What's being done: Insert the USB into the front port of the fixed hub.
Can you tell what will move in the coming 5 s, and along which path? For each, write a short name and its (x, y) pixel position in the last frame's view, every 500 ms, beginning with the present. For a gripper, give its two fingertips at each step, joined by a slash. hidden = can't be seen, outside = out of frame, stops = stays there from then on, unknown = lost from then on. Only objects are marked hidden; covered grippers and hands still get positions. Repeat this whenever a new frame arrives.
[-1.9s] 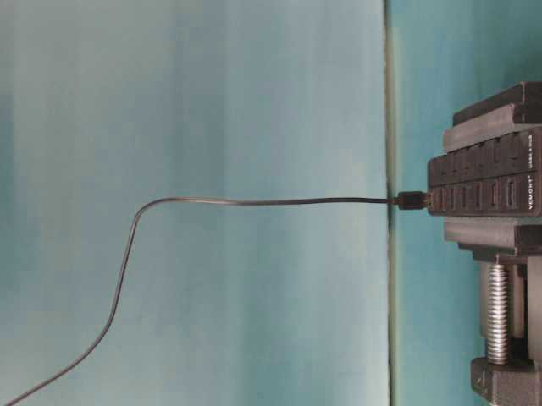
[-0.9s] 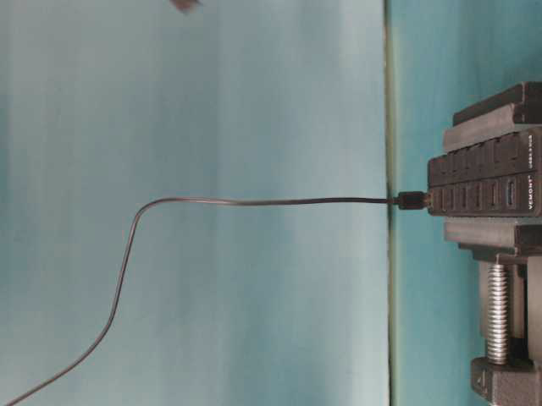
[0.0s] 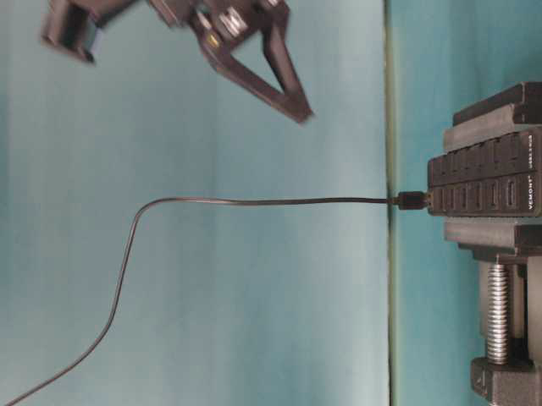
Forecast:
black USB plug: (412, 200) (412, 200) (412, 200) (412, 200) (412, 200) (412, 200) (412, 200) (412, 200) (412, 200) (365, 197) (320, 192)
robot's right gripper: (298, 115)/(298, 115) (350, 156)/(350, 156) (378, 168)/(378, 168) (375, 186)/(374, 185) (397, 202)/(362, 194) (406, 206)/(369, 198) (405, 215)/(377, 208) (394, 211)/(388, 209) (394, 210)/(390, 209) (341, 206)/(339, 205) (288, 198)/(287, 197)

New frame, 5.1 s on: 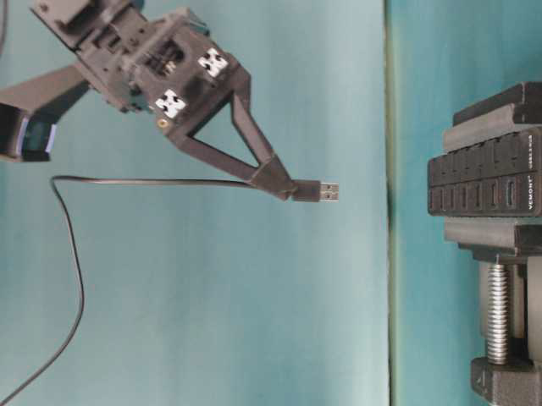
black USB plug: (313, 191) (322, 194) (373, 194) (424, 194) (453, 189) (470, 186) (478, 190) (480, 194) (483, 196) (490, 195) (492, 195)
robot's right gripper: (285, 198)/(283, 197) (289, 202)/(287, 201) (323, 211)/(321, 211) (392, 205)/(389, 205) (419, 204)/(415, 204) (437, 200)/(433, 200) (447, 205)/(443, 205) (451, 212)/(446, 212) (452, 213)/(448, 212) (469, 208)/(465, 207) (485, 203)/(480, 203)

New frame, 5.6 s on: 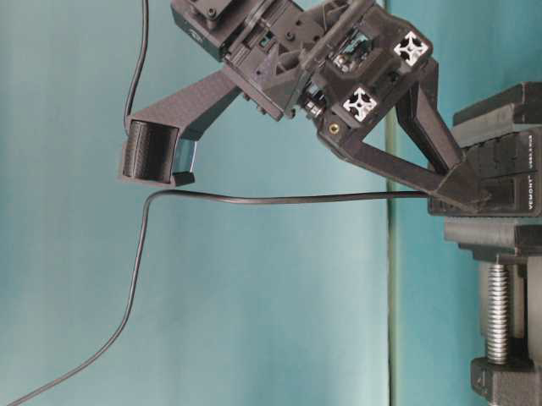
robot's right gripper: (503, 193)/(498, 193) (492, 203)/(484, 202) (444, 242)/(413, 223) (440, 241)/(410, 223) (467, 222)/(429, 210) (462, 208)/(425, 199) (472, 184)/(431, 182) (474, 183)/(432, 181) (476, 181)/(434, 180) (480, 177)/(437, 177) (479, 178)/(437, 177)

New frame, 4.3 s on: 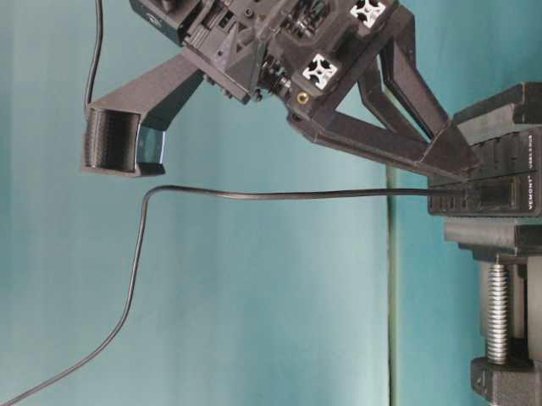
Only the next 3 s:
robot's right gripper: (478, 179)/(436, 178) (481, 177)/(438, 177) (479, 177)/(437, 177) (479, 177)/(437, 177) (476, 171)/(434, 172) (476, 170)/(434, 171) (485, 161)/(442, 164)

